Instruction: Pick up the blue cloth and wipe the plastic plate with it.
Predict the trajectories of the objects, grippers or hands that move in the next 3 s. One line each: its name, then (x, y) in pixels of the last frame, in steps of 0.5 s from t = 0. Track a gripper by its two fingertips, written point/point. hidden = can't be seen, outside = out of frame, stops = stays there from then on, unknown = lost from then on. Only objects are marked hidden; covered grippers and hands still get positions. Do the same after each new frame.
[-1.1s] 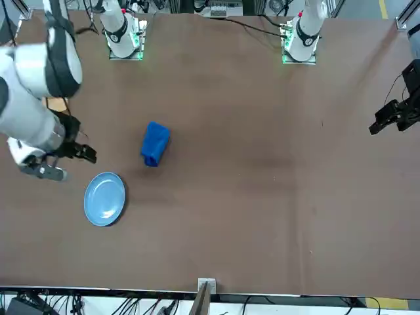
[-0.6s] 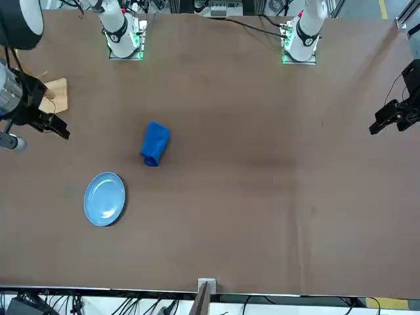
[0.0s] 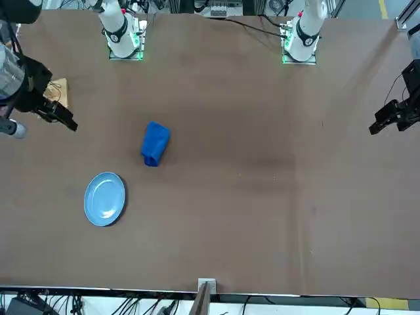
left gripper: (77, 125)/(74, 131) (71, 126)/(68, 131) (60, 121)/(57, 127) (55, 120)/(52, 125) (52, 119)/(50, 125) (54, 118)/(52, 124) (56, 117)/(53, 123)

